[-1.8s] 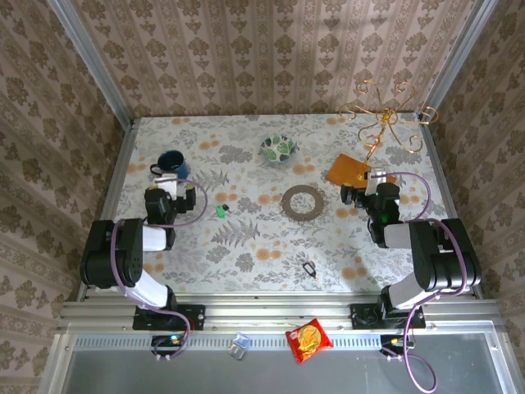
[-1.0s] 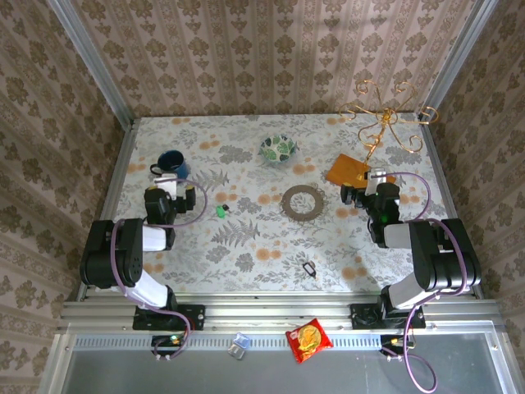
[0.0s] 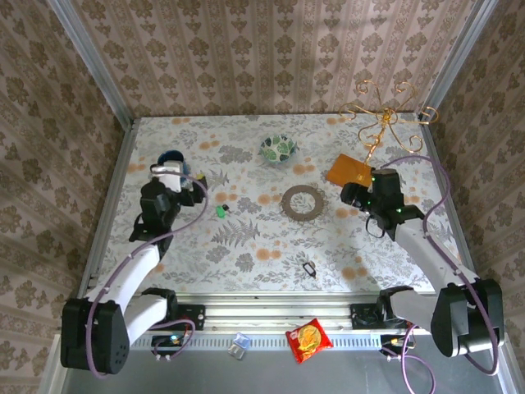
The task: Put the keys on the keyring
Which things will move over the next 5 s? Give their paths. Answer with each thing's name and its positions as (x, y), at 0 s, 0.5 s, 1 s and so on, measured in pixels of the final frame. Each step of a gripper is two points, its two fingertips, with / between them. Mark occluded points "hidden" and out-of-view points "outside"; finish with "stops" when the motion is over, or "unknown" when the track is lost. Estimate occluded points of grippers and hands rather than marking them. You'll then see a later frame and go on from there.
robot's left gripper: (172, 174)/(200, 175) (225, 192)/(249, 199) (245, 205)/(268, 211) (241, 204)/(265, 208) (240, 203)/(264, 207) (240, 203)/(263, 206) stops
robot's right gripper: (347, 190)/(368, 198) (319, 207)/(338, 209) (312, 211)/(323, 211) (305, 219)/(315, 218) (308, 220)/(315, 219) (311, 219)/(317, 218) (314, 220)/(318, 219) (315, 218)/(315, 218) (302, 222)/(302, 222) (303, 224)/(304, 224) (303, 226)/(305, 226)

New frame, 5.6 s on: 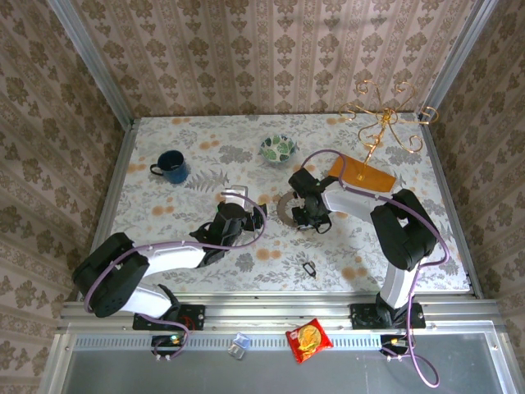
metal keyring disc with small rings: (297, 209) (297, 210) (298, 211) (298, 212) (298, 212) (298, 212) (297, 209) (293, 205) (280, 214) (272, 219) (266, 222)
robot's left gripper: (237, 201)/(261, 203) (237, 200)/(260, 202) (236, 200)/(260, 202) (236, 199)/(260, 202) (236, 199)/(260, 202) (236, 199)/(260, 202) (235, 197)/(258, 200) (211, 164)/(231, 170) (229, 170)/(239, 182) (250, 195)/(252, 203) (257, 204)/(258, 211)
robot's right gripper: (302, 227)/(305, 226) (302, 227)/(303, 227) (304, 227)/(304, 227) (303, 229)/(306, 229) (302, 229)/(305, 228) (302, 231)/(304, 230) (304, 225)/(304, 225) (290, 195)/(290, 194) (269, 195)/(269, 195) (263, 204)/(263, 203) (259, 209)/(259, 208)

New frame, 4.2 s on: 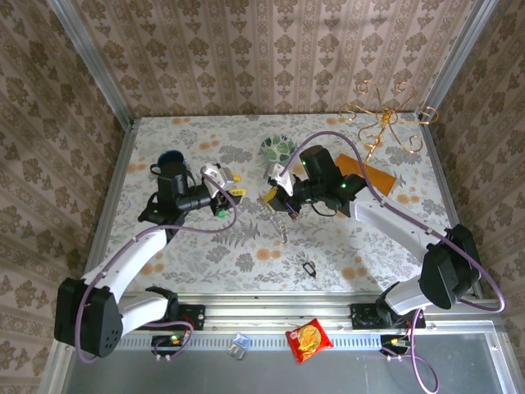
metal keyring disc with small rings: (275, 218) (269, 220) (264, 223) (261, 225) (263, 222) (265, 222) (265, 224) (265, 225) (264, 229) stops
robot's left gripper: (240, 179)/(245, 190) (256, 201)/(257, 210) (258, 205)/(258, 211) (259, 210)/(259, 211) (259, 211)/(259, 211) (261, 215)/(261, 215) stops
robot's right gripper: (265, 201)/(265, 201) (261, 206)/(261, 206) (258, 208)/(258, 208) (256, 208)/(256, 207) (270, 216)/(271, 205) (270, 215)/(271, 207) (269, 219)/(269, 217) (267, 218)/(268, 213) (265, 218)/(265, 215) stops

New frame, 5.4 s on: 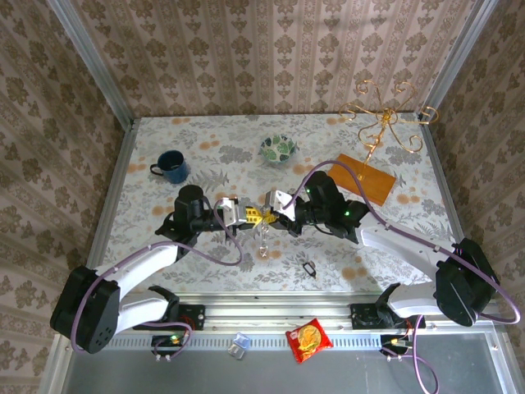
robot's left gripper: (262, 216)/(262, 217) (262, 213)/(263, 220) (257, 219)/(258, 226) (259, 221)/(260, 225) (260, 222)/(260, 223) (259, 223)/(259, 224) (259, 225)/(260, 226) (260, 225)/(260, 227) (259, 224)/(259, 224) (256, 220)/(256, 220) (257, 218)/(257, 218)
robot's right gripper: (265, 220)/(265, 218) (264, 220)/(264, 220) (263, 222)/(263, 222) (262, 223)/(262, 223) (261, 223)/(261, 223) (261, 225)/(261, 222) (262, 225)/(262, 225) (262, 227)/(262, 227) (262, 230)/(262, 222) (287, 219)/(292, 212) (304, 239)/(311, 237)

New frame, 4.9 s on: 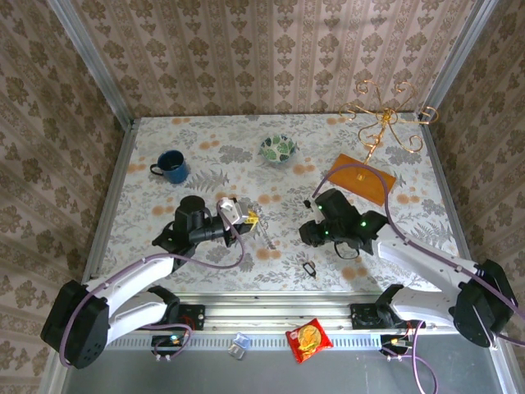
robot's right gripper: (302, 233)/(309, 230) (306, 264)/(315, 261) (306, 262)/(317, 263) (303, 257)/(311, 259) (309, 256)/(311, 256) (306, 259)/(313, 261) (304, 263)/(313, 264) (303, 268)/(313, 269) (305, 263)/(306, 263) (304, 256)/(307, 256) (310, 268)/(320, 268)

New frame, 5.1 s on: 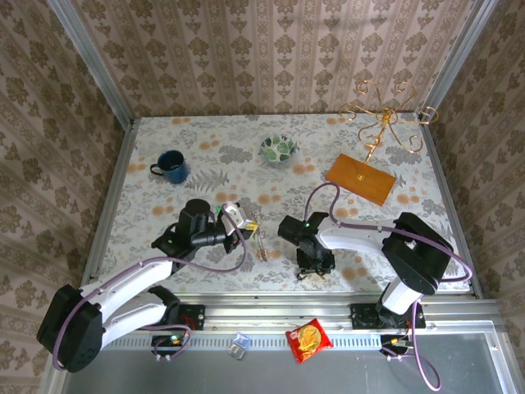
key with black tag: (306, 272) (294, 269) (291, 259) stops
robot's right gripper: (311, 272)/(321, 271) (299, 267)/(305, 266) (297, 258)/(307, 256) (292, 252)/(301, 246) (293, 254)/(302, 254) (294, 257)/(303, 258) (301, 258)/(301, 258) (307, 259)/(307, 259) (303, 259)/(309, 258) (292, 255)/(300, 255) (296, 255)/(300, 255)

